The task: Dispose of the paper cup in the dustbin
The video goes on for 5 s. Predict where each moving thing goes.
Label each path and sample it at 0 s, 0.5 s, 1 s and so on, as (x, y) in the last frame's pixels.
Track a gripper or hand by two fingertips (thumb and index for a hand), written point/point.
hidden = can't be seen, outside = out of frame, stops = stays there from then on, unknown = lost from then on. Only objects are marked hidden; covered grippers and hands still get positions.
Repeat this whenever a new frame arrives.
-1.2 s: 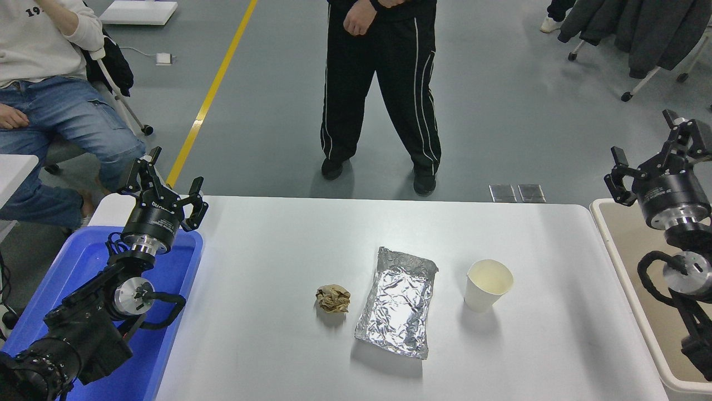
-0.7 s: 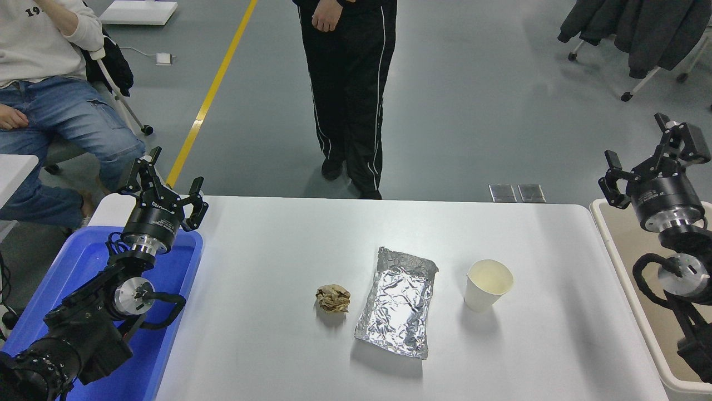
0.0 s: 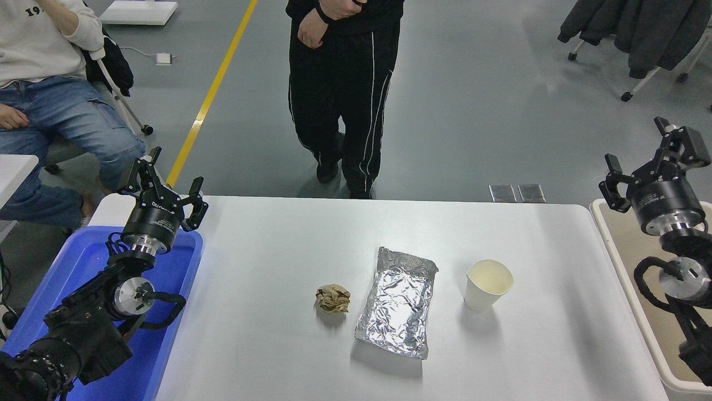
white paper cup: (487, 284) (487, 284) (487, 284) (487, 284) (487, 284) (487, 284) (487, 284) (487, 284) (487, 283) (491, 269) (513, 213)
standing person's left hand (as seen): (322, 39)/(315, 48) (324, 46)/(317, 56) (313, 47)/(306, 57) stops
standing person's right hand (as seen): (363, 1)/(360, 10) (369, 2)/(365, 12) (357, 2)/(352, 11) (349, 2)/(345, 11) stops
robot's right gripper: (664, 115)/(616, 148) (664, 121)/(618, 155) (656, 110)/(616, 147) (584, 92)/(585, 132) (514, 155)/(547, 169) (493, 237)/(529, 232) (481, 271)/(515, 264) (486, 277)/(495, 275) (493, 286)/(493, 286) (494, 282)/(494, 282) (513, 226)/(513, 226)

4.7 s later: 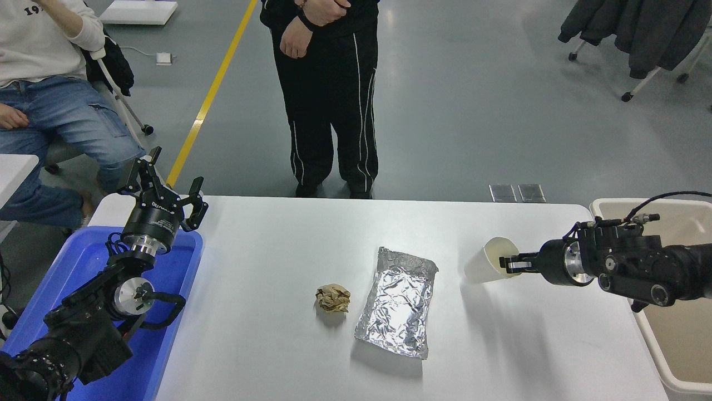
white paper cup: (493, 261) (526, 181) (574, 120) (646, 114) (708, 170) hidden (698, 271) (693, 273) hidden hidden hidden
standing person's left hand (as seen): (308, 48)/(301, 58) (308, 48)/(301, 58) (307, 46)/(301, 57) (302, 45)/(296, 55) (289, 43)/(282, 54) (278, 45)/(272, 55) stops
standing person's right hand (as seen): (349, 4)/(346, 13) (349, 5)/(346, 14) (348, 5)/(345, 14) (341, 4)/(338, 13) (325, 2)/(322, 11) (313, 2)/(309, 11) stops
robot's right gripper: (496, 266)/(496, 266) (527, 188)/(527, 188) (567, 119)/(567, 119) (653, 117)/(653, 117) outside outside outside (698, 262)/outside (685, 227)/(707, 267) outside/(709, 132) (686, 51)/(641, 98)

